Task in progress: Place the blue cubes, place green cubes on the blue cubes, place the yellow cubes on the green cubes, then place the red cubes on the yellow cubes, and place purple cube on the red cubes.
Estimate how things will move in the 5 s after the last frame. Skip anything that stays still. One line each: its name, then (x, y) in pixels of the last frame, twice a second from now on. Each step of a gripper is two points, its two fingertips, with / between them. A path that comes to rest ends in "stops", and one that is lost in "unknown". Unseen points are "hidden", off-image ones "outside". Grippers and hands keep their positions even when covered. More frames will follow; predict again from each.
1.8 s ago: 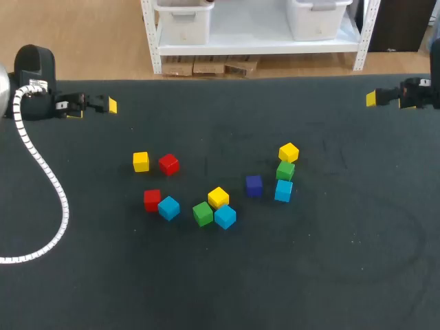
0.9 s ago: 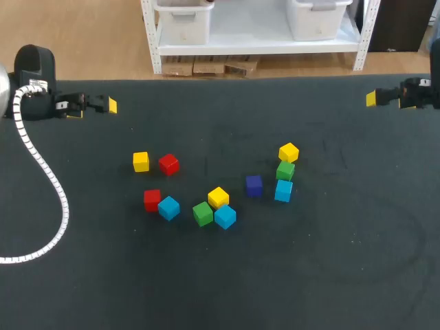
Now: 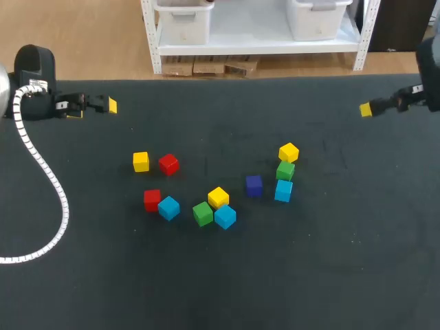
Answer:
robot's right gripper: (364, 112)/(393, 104) (359, 121)/(376, 97) (353, 146)/(350, 112) (359, 151)/(337, 117) (360, 146)/(332, 119) (330, 151)/(293, 126) (312, 177)/(272, 152) (285, 205)/(248, 181) (273, 215)/(242, 196) (266, 222)/(236, 203) (253, 222)/(222, 204)

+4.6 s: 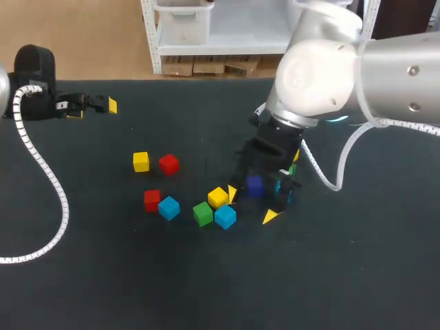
blue cube: (225, 217) (225, 217) (225, 217) (225, 217) (225, 217) (225, 218) (235, 197) (240, 169) (235, 164) (229, 164) (227, 166)
yellow cube: (219, 198) (208, 197) stops
robot's right gripper: (263, 222)/(233, 203) (252, 223)/(220, 204) (246, 226)/(214, 206) (238, 223)/(216, 205) (239, 224)/(219, 208) (232, 220)/(222, 211) (240, 202)/(232, 193) (249, 169)/(244, 159) (234, 170)/(233, 159) (232, 167)/(233, 156) (230, 170)/(231, 160)

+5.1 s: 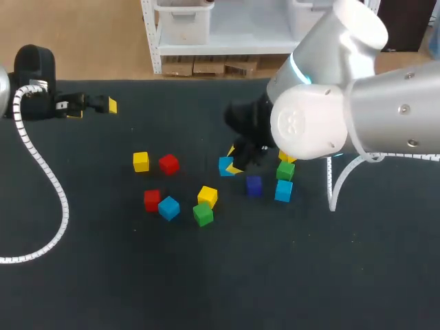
robot's right gripper: (231, 170)/(231, 160) (232, 170)/(232, 160) (231, 171)/(231, 161) (230, 172)/(230, 162) (231, 180)/(232, 156) (243, 172)/(243, 145) (271, 186)/(271, 159) (293, 198)/(294, 176) (299, 209)/(301, 183) (290, 207)/(292, 180) (287, 199)/(287, 186)

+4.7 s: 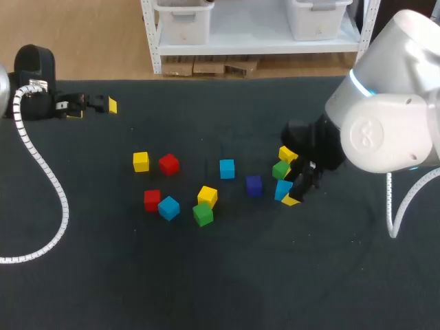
blue cube: (283, 191) (281, 189) (274, 175) (262, 158) (251, 162) (248, 165) stops
robot's right gripper: (287, 203)/(288, 182) (286, 196)/(287, 187) (280, 181)/(280, 171) (262, 159)/(262, 149) (254, 167)/(252, 157) (252, 170)/(250, 160) stops

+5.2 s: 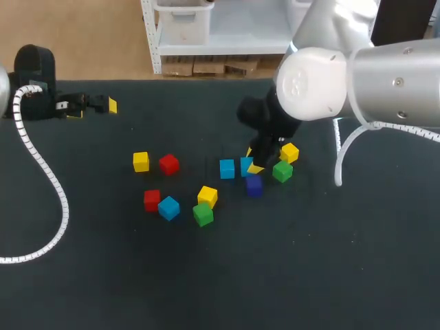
robot's left gripper: (81, 113)/(113, 109) (81, 113)/(113, 109) (81, 113)/(113, 109) (81, 113)/(113, 109) (81, 113)/(113, 109) (81, 113)/(112, 109) (81, 113)/(113, 109) (81, 113)/(113, 109) (81, 113)/(113, 109) (78, 110)/(109, 113) (88, 114)/(109, 136)
robot's right gripper: (252, 171)/(250, 162) (252, 171)/(250, 162) (253, 172)/(251, 161) (252, 173)/(249, 163) (253, 176)/(248, 157) (269, 165)/(265, 140) (307, 164)/(300, 137) (337, 177)/(328, 148) (342, 177)/(332, 148) stops

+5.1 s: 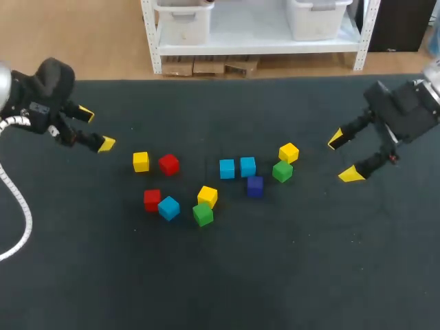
blue cube: (168, 208) (168, 208) (168, 208) (168, 208) (168, 208) (168, 208) (169, 207) (171, 204) (174, 196) (179, 167) (195, 162)
robot's left gripper: (91, 119)/(110, 144) (102, 118)/(103, 154) (128, 121)/(113, 158) (172, 146)/(145, 179) (179, 172)/(153, 205) (186, 188)/(160, 219) (180, 187)/(156, 215) (176, 199)/(166, 210) (176, 187)/(168, 198) (178, 158)/(174, 169) (195, 152)/(192, 162)

